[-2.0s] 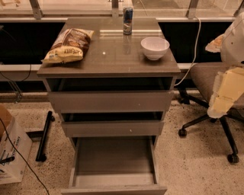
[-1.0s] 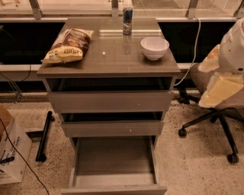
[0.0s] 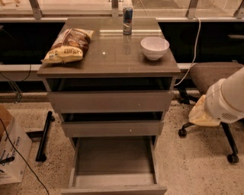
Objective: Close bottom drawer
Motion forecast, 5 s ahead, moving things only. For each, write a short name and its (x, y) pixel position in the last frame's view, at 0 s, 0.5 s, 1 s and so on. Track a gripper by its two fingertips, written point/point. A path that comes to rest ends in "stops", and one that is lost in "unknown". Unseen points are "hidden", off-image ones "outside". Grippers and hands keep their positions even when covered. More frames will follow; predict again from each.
white robot gripper with yellow fingers: (189, 116)/(190, 121) (184, 126)/(184, 130) (180, 129)/(181, 134) (169, 145)/(171, 150) (163, 155)/(165, 160) (160, 163)/(162, 168) (159, 163)/(162, 169) (160, 167)/(162, 172) (161, 175)/(163, 180) (162, 183)/(164, 187) (160, 186)/(162, 190)

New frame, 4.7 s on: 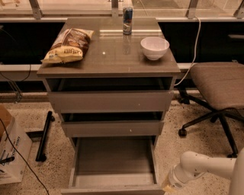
grey wooden drawer: (114, 166) (114, 166) (114, 166) (114, 165) (114, 164) (114, 164) (114, 162) (114, 158) (114, 155) (114, 152) (114, 149)
white robot gripper with yellow fingers: (162, 185)/(164, 190) (160, 186)/(161, 191) (156, 187)/(158, 192) (152, 189)/(153, 193) (147, 191)/(149, 193) (147, 191)/(148, 193) (145, 190)/(147, 193) (143, 187)/(145, 191) (140, 181)/(142, 185) (137, 175)/(138, 179) (135, 170)/(136, 174)

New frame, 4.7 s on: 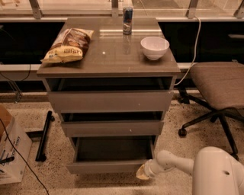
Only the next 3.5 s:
grey wooden drawer: (114, 151) (114, 149) (114, 146) (114, 144) (114, 142) (114, 141) (114, 139) (114, 137)
white robot gripper with yellow fingers: (136, 173)/(137, 177) (134, 169)/(135, 172) (132, 164)/(133, 167) (131, 160)/(131, 163) (130, 156)/(131, 159) (130, 153)/(130, 157) (129, 151)/(129, 155) (130, 147)/(130, 165)

